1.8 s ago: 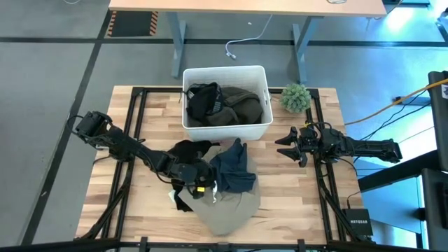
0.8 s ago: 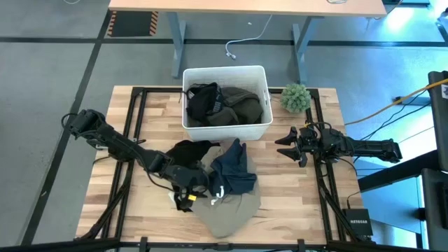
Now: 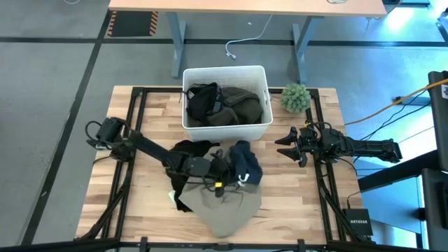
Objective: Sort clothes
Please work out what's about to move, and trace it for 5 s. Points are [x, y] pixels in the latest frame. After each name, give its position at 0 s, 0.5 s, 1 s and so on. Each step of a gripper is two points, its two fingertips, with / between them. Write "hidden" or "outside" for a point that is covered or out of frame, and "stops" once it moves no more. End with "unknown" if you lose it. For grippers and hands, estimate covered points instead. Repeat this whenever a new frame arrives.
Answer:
navy blue shorts: [244, 164] [245, 160] [252, 136] [244, 92] [239, 104] [238, 106] [238, 108] stops
khaki shorts: [223, 191] [223, 191] [223, 191] [223, 191] [223, 191] [223, 191] [223, 191] [225, 192] [232, 193] [235, 194] [238, 197]
black garment with white tag: [206, 179] [206, 179] [206, 179] [206, 179] [206, 179] [206, 179] [206, 179] [207, 180] [212, 183] [214, 183] [217, 185]
left gripper: [234, 178]/[234, 162] [235, 164]/[235, 161] [240, 125]/[240, 121] [236, 87]/[234, 82] [234, 108]/[232, 94] [219, 135]/[217, 120] [204, 161]/[203, 147] [194, 184]/[194, 169] [207, 186]/[209, 173] [219, 183]/[218, 169] [223, 190]/[224, 180]

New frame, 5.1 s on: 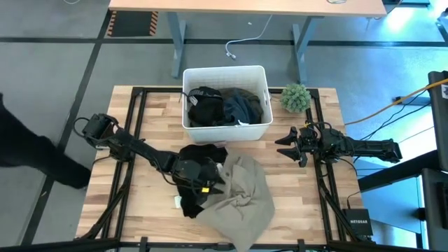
khaki shorts: [239, 198] [239, 198] [239, 198] [239, 198] [239, 197] [241, 197] [245, 183] [237, 136] [218, 91] [219, 96] [222, 100]
left gripper: [224, 192]/[225, 182] [228, 190]/[229, 187] [232, 188]/[233, 183] [232, 189]/[234, 176] [229, 188]/[232, 176] [234, 179]/[234, 174] [234, 159]/[234, 154] [218, 100]/[216, 96] [202, 46]/[199, 42] [216, 67]/[214, 63] [225, 85]/[221, 74]

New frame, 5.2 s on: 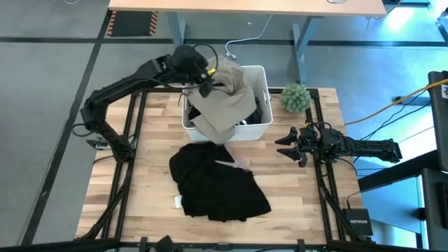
black garment with white tag: [216, 185] [216, 185] [216, 185] [216, 185] [217, 185] [219, 184] [222, 183] [223, 183] [222, 163] [222, 143] [221, 136]
left gripper: [225, 85]/[219, 69] [201, 105]/[199, 91] [194, 135]/[193, 121] [196, 164]/[195, 150] [201, 180]/[199, 165] [207, 175]/[204, 163] [208, 169]/[206, 164] [204, 165]/[204, 160] [212, 120]/[212, 116] [221, 76]/[220, 72] [225, 71]/[221, 63]

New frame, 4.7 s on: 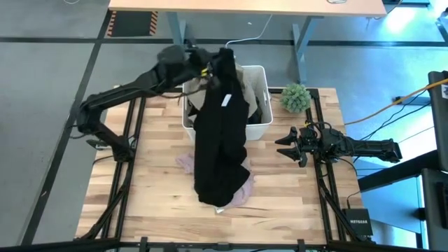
black garment with white tag: [221, 135] [221, 137] [221, 136] [221, 136] [222, 135] [226, 126] [231, 102] [223, 105] [222, 109] stops
left gripper: [225, 58]/[223, 54] [225, 80]/[220, 69] [203, 106]/[202, 92] [201, 144]/[200, 129] [205, 173]/[203, 159] [222, 150]/[221, 146] [217, 77]/[215, 73] [212, 76]/[210, 69] [216, 105]/[213, 96] [219, 128]/[216, 119] [223, 152]/[218, 141]

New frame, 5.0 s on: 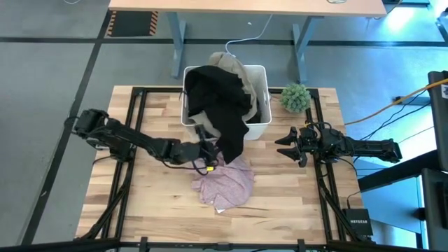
black garment with white tag: [221, 107] [221, 103] [221, 98] stops
left gripper: [223, 152]/[218, 141] [221, 132]/[216, 120] [220, 112]/[214, 98] [225, 101]/[220, 88] [237, 103]/[233, 92] [227, 102]/[223, 89] [209, 117]/[206, 103] [204, 155]/[203, 141] [202, 186]/[203, 172] [213, 185]/[213, 170] [218, 182]/[218, 174]

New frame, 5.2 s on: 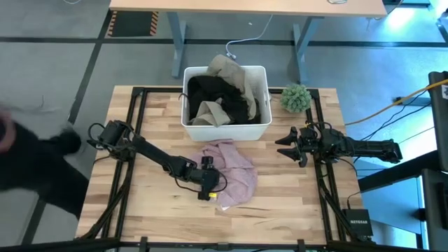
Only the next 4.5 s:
pink shirt: [226, 174] [226, 173] [230, 147] [228, 110] [226, 97] [226, 101] [222, 104] stops
left gripper: [218, 180]/[218, 176] [218, 175]/[218, 172] [215, 141]/[214, 136] [215, 102]/[213, 96] [220, 99]/[214, 86] [223, 113]/[214, 91] [200, 93]/[200, 76] [191, 114]/[191, 102] [181, 135]/[181, 128] [175, 145]/[175, 140]

